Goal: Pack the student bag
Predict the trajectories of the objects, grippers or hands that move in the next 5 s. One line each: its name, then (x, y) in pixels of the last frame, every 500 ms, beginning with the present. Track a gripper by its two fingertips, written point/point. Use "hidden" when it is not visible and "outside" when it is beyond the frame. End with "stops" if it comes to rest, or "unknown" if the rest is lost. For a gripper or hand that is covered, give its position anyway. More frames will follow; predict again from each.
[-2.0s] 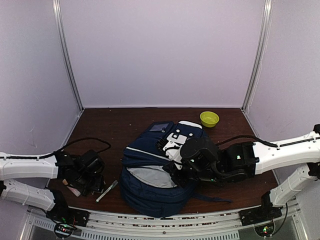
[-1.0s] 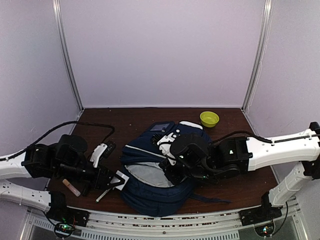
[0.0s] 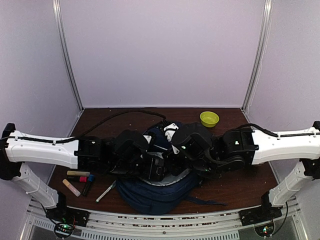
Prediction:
navy blue backpack: (159, 168) (159, 168) (159, 168) (159, 168) (159, 168) (160, 168) (160, 167) (161, 167) (164, 165) stops
white and silver pen: (107, 191) (107, 191) (107, 191) (107, 192) (107, 192) hidden (132, 177) (159, 169) (170, 172) (178, 173) (178, 173)
robot's left gripper: (148, 166)/(169, 170) (109, 163)/(129, 167) (84, 187)/(102, 192) (97, 194)/(109, 198) (105, 196)/(107, 196) (101, 180)/(103, 181) (124, 185)/(125, 186) (162, 166)/(164, 167) (166, 158)/(183, 158) (136, 158)/(156, 161) (78, 184)/(95, 186)
robot's right gripper: (164, 154)/(165, 154) (164, 155)/(166, 154) (162, 158)/(164, 157) (162, 159)/(163, 158) (162, 160)/(163, 159) (161, 157)/(162, 156) (162, 152)/(164, 151) (168, 148)/(169, 147) (178, 144)/(179, 144) (179, 144)/(180, 144) (175, 147)/(176, 147)

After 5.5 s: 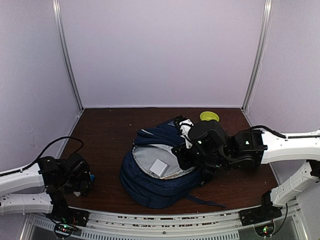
black marker with blue cap: (88, 185) (97, 181) (118, 172) (140, 164) (160, 165) (178, 167) stops
pale yellow highlighter: hidden hidden hidden (78, 173) (78, 173) (78, 173) (78, 173) (78, 173) (78, 173) (78, 173) (82, 167)
robot's left gripper: (76, 187)/(91, 183) (90, 184)/(96, 183) (103, 172)/(107, 172) (138, 164)/(142, 165) (175, 151)/(180, 152) (160, 150)/(181, 150) (99, 156)/(122, 158) (66, 171)/(84, 161) (74, 180)/(85, 165) (76, 181)/(81, 171) (76, 186)/(80, 175)
robot's right gripper: (174, 150)/(175, 149) (174, 150)/(175, 150) (174, 150)/(175, 150) (178, 138)/(179, 137) (181, 135)/(182, 134) (181, 135)/(183, 135) (178, 138)/(179, 138) (174, 142)/(175, 141) (175, 145)/(176, 145) (176, 146)/(178, 146) (177, 147)/(178, 146)

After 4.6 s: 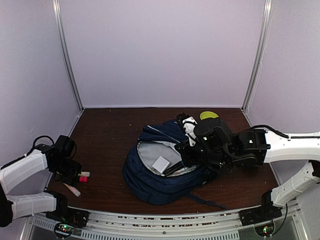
black marker with pink cap: (77, 179) (82, 172) (86, 167) (92, 167) (99, 166) (100, 167) (101, 167) (106, 169) (118, 166) (143, 160) (176, 156)
pale yellow highlighter: (78, 173) (82, 165) (86, 157) hidden hidden (86, 157) (86, 157) (86, 157) (86, 157) hidden (86, 157)
robot's left gripper: (75, 183)/(79, 173) (77, 184)/(81, 175) (86, 169)/(87, 167) (93, 162)/(93, 162) (88, 159)/(102, 157) (94, 163)/(108, 164) (98, 167)/(108, 169) (104, 168)/(109, 169) (110, 164)/(115, 165) (146, 157)/(151, 159) (174, 142)/(182, 144)
robot's right gripper: (177, 146)/(178, 146) (178, 147)/(179, 146) (177, 147)/(179, 147) (176, 141)/(177, 141) (178, 141)/(179, 140) (186, 142)/(187, 141) (185, 143)/(186, 142) (184, 144)/(185, 143) (183, 141)/(184, 141) (181, 132)/(183, 131) (186, 128)/(187, 127)

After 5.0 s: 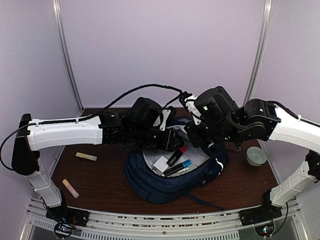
pale yellow highlighter: (86, 157) (86, 157) (86, 157) (86, 157) (86, 157) (87, 156) (88, 154) (102, 142) (133, 134) (156, 135) (161, 139)
robot's left gripper: (174, 142)/(182, 144) (160, 142)/(177, 146) (97, 150)/(118, 152) (81, 156)/(95, 145) (83, 163)/(91, 152) (83, 159)/(89, 152) (85, 155)/(87, 152) (96, 139)/(99, 136) (137, 125)/(140, 124) (159, 135)/(163, 135) (162, 131)/(170, 130)
robot's right gripper: (186, 128)/(187, 127) (186, 128)/(187, 127) (183, 132)/(184, 132) (184, 136)/(185, 135) (181, 142)/(182, 142) (180, 143)/(181, 143) (180, 143)/(181, 143) (182, 136)/(183, 135) (181, 125)/(182, 124) (185, 113)/(186, 112) (185, 112)/(187, 111)

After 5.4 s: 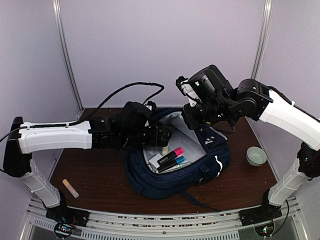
pale yellow highlighter: (166, 143) (166, 143) (168, 143) (169, 143) (170, 143) (169, 143) (169, 142) (170, 142) (172, 141) hidden hidden
peach highlighter with orange cap: (71, 188) (71, 188) (71, 188) (71, 188) (75, 182) (91, 169) (124, 154) (148, 149) (173, 144) hidden hidden
robot's left gripper: (150, 133)/(171, 134) (74, 148)/(95, 140) (53, 180)/(65, 167) (65, 189)/(73, 180) (71, 182)/(73, 180) (84, 161)/(86, 159) (133, 151)/(136, 149) (170, 137)/(173, 135) (177, 132)/(189, 124) (157, 130)/(173, 121) (123, 139)/(136, 143)
robot's right gripper: (184, 113)/(186, 112) (186, 120)/(187, 119) (187, 124)/(188, 124) (191, 127)/(193, 127) (193, 128)/(194, 127) (192, 127)/(193, 126) (188, 120)/(189, 119) (193, 114)/(194, 114) (196, 112)/(197, 112) (194, 114)/(195, 114) (180, 143)/(180, 143)

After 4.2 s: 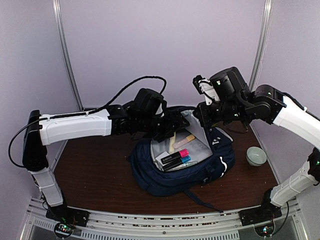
navy blue backpack: (182, 152) (181, 154) (180, 156) (179, 158) (179, 158) (179, 158) (180, 158) (180, 158) (180, 158) (176, 160) (169, 164)
white square charger: (163, 159) (162, 161) (161, 164) (159, 166) (158, 166) (157, 166) (157, 166) (157, 167) (159, 168) (156, 170) (153, 170)
white and silver pen: (182, 166) (180, 169) (177, 172) (175, 175) (175, 175) (175, 175) hidden hidden hidden hidden (173, 179)
black marker with blue cap: (177, 163) (175, 165) (174, 168) (172, 170) (172, 171) (172, 172) (172, 172) (172, 172) (173, 173) (171, 174) (170, 175)
black marker with pink cap: (175, 157) (172, 160) (170, 164) (167, 167) (166, 168) (166, 169) (165, 170) (164, 170) (133, 194) (128, 198) (127, 199)
robot's left gripper: (174, 134)/(189, 124) (136, 127)/(153, 126) (126, 146)/(136, 151) (138, 156)/(142, 159) (147, 170)/(150, 174) (118, 159)/(130, 163) (128, 169)/(140, 169) (134, 177)/(144, 174) (142, 175)/(143, 175) (136, 167)/(136, 167) (127, 157)/(127, 157)
robot's right gripper: (195, 112)/(197, 112) (191, 121)/(192, 120) (173, 164)/(174, 163) (173, 169)/(178, 164) (173, 159)/(182, 151) (171, 155)/(181, 148) (164, 170)/(173, 161) (164, 170)/(173, 161) (165, 170)/(174, 162) (164, 168)/(173, 160) (164, 157)/(174, 149)

